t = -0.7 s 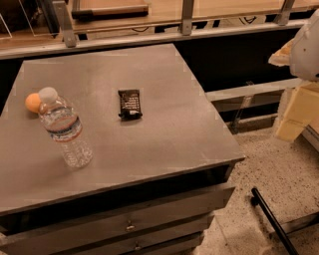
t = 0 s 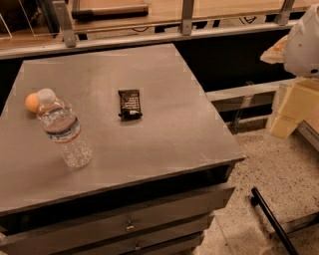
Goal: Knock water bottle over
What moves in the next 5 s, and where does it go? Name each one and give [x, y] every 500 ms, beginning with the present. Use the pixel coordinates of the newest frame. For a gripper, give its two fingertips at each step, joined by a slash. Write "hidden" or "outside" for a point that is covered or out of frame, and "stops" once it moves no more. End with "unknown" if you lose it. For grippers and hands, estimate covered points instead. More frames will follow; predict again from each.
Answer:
robot gripper with yellow fingers: [273, 139]/[262, 58] [200, 138]/[174, 43] [165, 138]/[131, 33] [147, 138]/[113, 31] [123, 137]/[99, 37] [95, 132]/[78, 41] [74, 136]/[58, 57] [66, 146]/[49, 76] [66, 153]/[47, 84] [66, 159]/[44, 89] [58, 156]/[45, 92]

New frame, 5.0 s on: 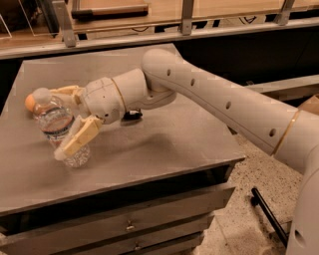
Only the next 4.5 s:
clear plastic water bottle: [61, 128] [47, 126] [44, 123] [45, 118] [52, 105] [84, 101] [102, 108] [112, 121] [115, 125] [115, 131]
robot gripper with yellow fingers: [58, 156]/[45, 92] [46, 144]/[38, 104] [42, 137]/[37, 105] [43, 134]/[38, 100] [48, 123]/[42, 88] [81, 116]/[76, 84] [98, 122]/[95, 92] [108, 134]/[106, 106] [111, 137]/[109, 110] [112, 146]/[108, 106]

